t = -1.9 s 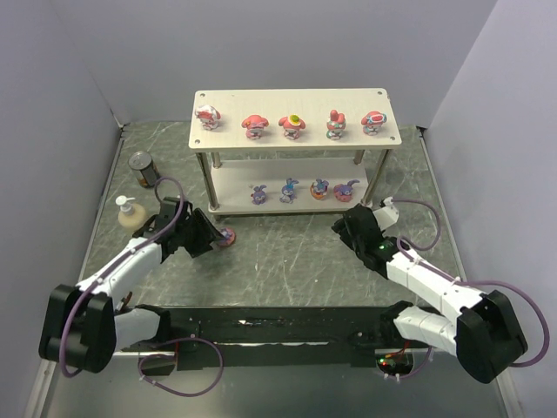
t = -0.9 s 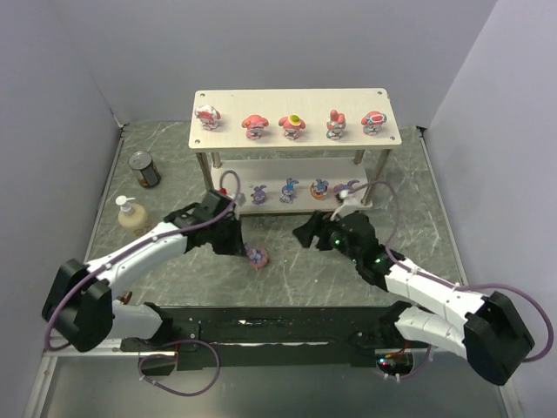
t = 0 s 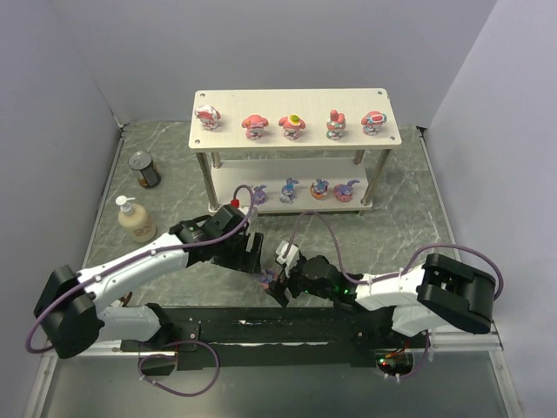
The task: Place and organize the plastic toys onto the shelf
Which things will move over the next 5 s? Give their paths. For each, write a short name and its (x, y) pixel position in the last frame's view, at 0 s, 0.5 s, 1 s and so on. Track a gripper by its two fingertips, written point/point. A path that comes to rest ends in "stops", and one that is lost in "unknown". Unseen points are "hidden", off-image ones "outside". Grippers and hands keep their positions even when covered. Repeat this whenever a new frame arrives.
purple bunny toy on pink base: (266, 280) (259, 271) (253, 264) (247, 258) hidden hidden hidden hidden hidden hidden hidden
robot's left gripper: (235, 264)/(259, 270) (227, 246)/(252, 252) (219, 239)/(244, 245) (215, 237)/(241, 242) (206, 233)/(233, 237) (206, 233)/(233, 237) (199, 232)/(225, 234) (163, 234)/(188, 225) stops
robot's right gripper: (265, 290)/(280, 266) (261, 284)/(273, 261) (239, 259)/(251, 246) (237, 250)/(262, 240) (241, 261)/(263, 245) (240, 259)/(258, 243) (242, 251)/(257, 240) (231, 225)/(250, 218) (222, 208)/(241, 203) (223, 204)/(242, 201) (222, 202)/(241, 200)

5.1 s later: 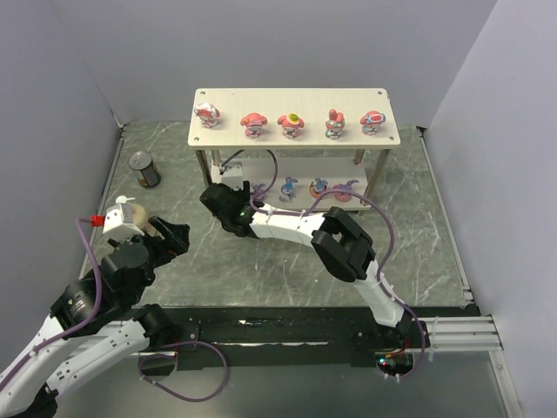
robot's right gripper: (222, 201)/(241, 200) (222, 200)/(241, 199) (222, 195)/(241, 195) (221, 191)/(244, 191) (221, 191)/(243, 192) (222, 192)/(243, 194) (221, 194)/(242, 196) (221, 196)/(241, 198) (220, 195)/(241, 197) (240, 204)/(248, 204) (255, 201)/(255, 201)

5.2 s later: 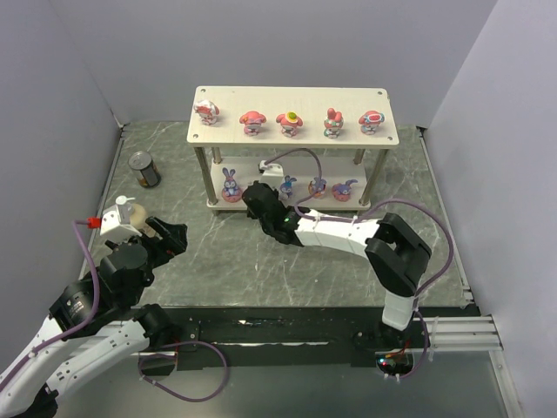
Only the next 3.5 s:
robot's right gripper: (254, 200)/(254, 200) (256, 205)/(256, 205) (257, 203)/(257, 203) (253, 200)/(253, 200) (252, 200)/(252, 200) (254, 216)/(273, 214) (320, 226)/(350, 233) (355, 234)/(384, 248)

